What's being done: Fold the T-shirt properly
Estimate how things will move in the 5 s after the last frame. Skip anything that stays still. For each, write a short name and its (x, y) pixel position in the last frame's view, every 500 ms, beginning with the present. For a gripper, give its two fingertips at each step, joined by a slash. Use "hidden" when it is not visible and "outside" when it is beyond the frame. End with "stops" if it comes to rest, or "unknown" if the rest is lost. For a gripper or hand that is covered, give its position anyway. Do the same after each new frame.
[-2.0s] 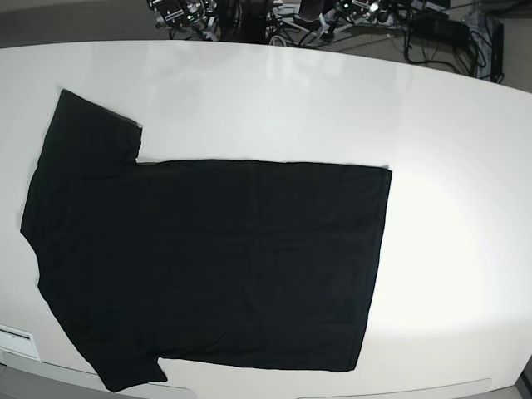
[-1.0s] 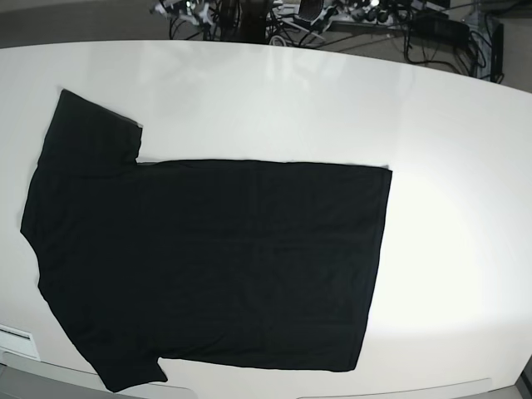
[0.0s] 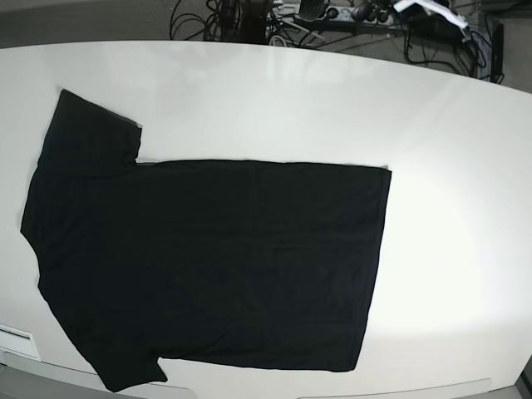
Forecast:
black T-shirt: (191, 251) (191, 251) (191, 251) (191, 251) (190, 252) (191, 254) (205, 219) (214, 172) (208, 187) (208, 199) (206, 205)
robot's left gripper: (398, 16)/(398, 16) (399, 102)/(398, 102) (386, 138)/(384, 120) (357, 163)/(360, 138) (351, 163)/(351, 161) (353, 166)/(354, 165) (377, 119)/(378, 118) (404, 87)/(404, 86) (393, 108)/(393, 107) (373, 166)/(372, 165) (373, 198)/(372, 197)
robot's right gripper: outside (162, 36)/(161, 37) (153, 101)/(152, 102) (144, 104)/(142, 104) (119, 102)/(91, 119) (89, 127)/(87, 129) (87, 99)/(84, 101) (81, 38)/(78, 40) (65, 89)/(62, 90) (87, 158)/(84, 160) (85, 178)/(82, 180)

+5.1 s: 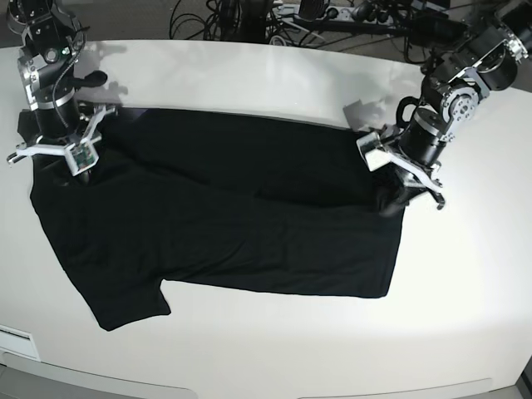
black T-shirt: (206, 206) (208, 186) (211, 166) (212, 148) stops
robot's left gripper: (378, 213)/(374, 206) (377, 202)/(377, 202) (348, 171)/(348, 171) (373, 106)/(373, 105) (373, 117)/(372, 116) (384, 138)/(384, 137) (420, 208)/(419, 207) (471, 239)/(457, 241) (404, 239)/(390, 244) (375, 233)/(374, 233) (377, 233)/(375, 234)
robot's right gripper: (88, 185)/(67, 195) (79, 184)/(78, 184) (91, 138)/(90, 139) (99, 80)/(98, 81) (88, 76)/(87, 77) (81, 85)/(80, 85) (60, 110)/(59, 110) (60, 109)/(59, 109) (61, 110)/(60, 110) (63, 130)/(55, 132) (66, 225)/(43, 227)

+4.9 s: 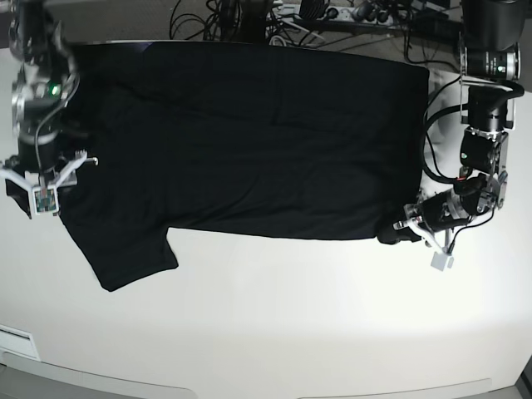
black T-shirt: (209, 145) (209, 145) (209, 145) (210, 145) (213, 144) (225, 137) (226, 125) (226, 117) (231, 113) stops
robot's left gripper: (376, 233)/(375, 233) (377, 233)/(376, 233) (377, 233)/(376, 234) (377, 234)/(376, 234) (376, 256)/(375, 256) (378, 249)/(378, 249) (386, 242)/(385, 241) (384, 188)/(383, 187) (406, 185)/(405, 183) (398, 181)/(397, 180) (397, 154)/(387, 136)
robot's right gripper: (59, 215)/(35, 217) (70, 266)/(53, 261) (83, 257)/(70, 249) (106, 257)/(105, 256) (93, 257)/(92, 257) (85, 202)/(83, 203) (70, 170)/(69, 171) (68, 167)/(67, 168) (79, 158)/(77, 159) (81, 154)/(79, 155) (88, 153)/(66, 166)

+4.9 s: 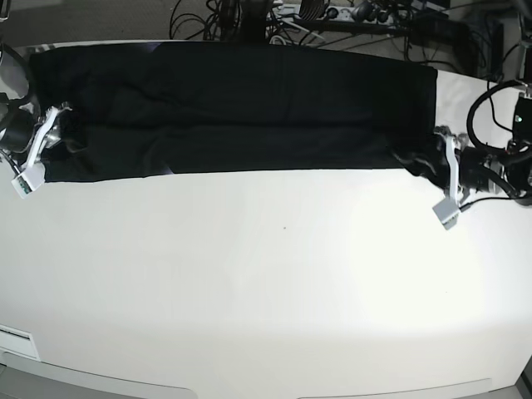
black T-shirt: (231, 111) (231, 111) (231, 111) (231, 111) (231, 110) (230, 110) (230, 110) (230, 110) (219, 120) (166, 131) (166, 131)
robot's left gripper: (398, 164)/(389, 148) (395, 138)/(385, 122) (394, 141)/(384, 125) (395, 153)/(385, 136) (395, 153)/(385, 136) (394, 154)/(385, 138) (394, 155)/(384, 138) (403, 175)/(392, 159) (407, 177)/(395, 160) (426, 205)/(411, 194) (399, 171)/(383, 169)
robot's right gripper: (88, 150)/(70, 161) (88, 166)/(65, 176) (106, 150)/(104, 151) (114, 118)/(113, 119) (90, 104)/(88, 106) (96, 85)/(77, 106) (109, 130)/(108, 131) (103, 137)/(102, 138) (86, 143)/(85, 143) (55, 150)/(48, 148) (62, 160)/(38, 158)

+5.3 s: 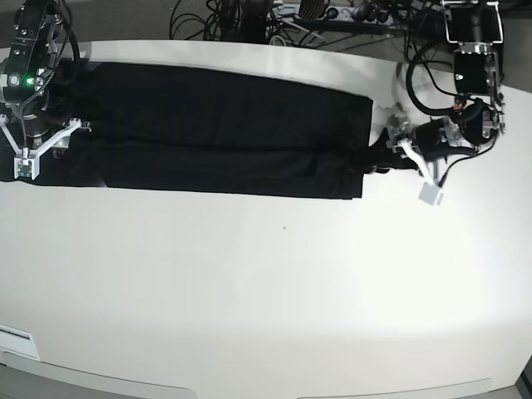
black T-shirt: (166, 131) (166, 131) (199, 134) (249, 140) (250, 143) (237, 143) (212, 142) (199, 141) stops
robot's left gripper: (360, 164)/(345, 162) (318, 161)/(308, 158) (366, 171)/(364, 171) (414, 186)/(412, 185) (407, 184)/(406, 183) (377, 191)/(375, 190) (313, 171)/(312, 168) (270, 165)/(268, 163) (280, 186)/(264, 170) (271, 180)/(268, 177) (230, 129)/(230, 128)
robot's right gripper: (61, 160)/(38, 158) (60, 159)/(37, 157) (65, 188)/(40, 187) (97, 170)/(95, 171) (102, 144)/(101, 144) (102, 141)/(100, 141) (102, 139)/(101, 139) (103, 137)/(102, 138) (111, 133)/(110, 133) stops

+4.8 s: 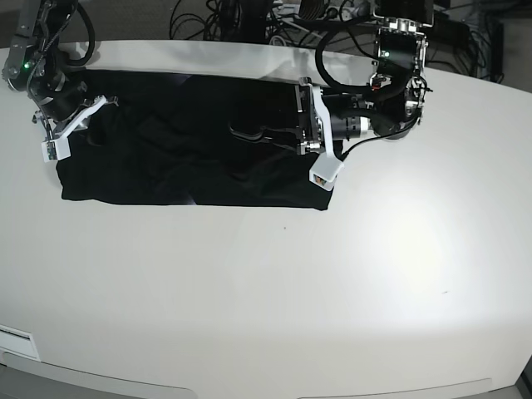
robot's left gripper: (235, 134)/(234, 130) (247, 148)/(247, 148) (333, 201)/(332, 200) (278, 135)/(278, 134) (230, 113)/(230, 113) (284, 161)/(284, 161) (290, 161)/(290, 160) (294, 159)/(294, 158) stops
robot's right gripper: (111, 133)/(110, 133) (111, 133)/(110, 133) (111, 133)/(109, 133) (111, 133)/(110, 133) (111, 133)/(110, 133) (111, 133)/(110, 133) (110, 145)/(107, 145) (68, 164)/(38, 160) (98, 159)/(74, 152) (89, 151)/(75, 144) (114, 142)/(102, 140)

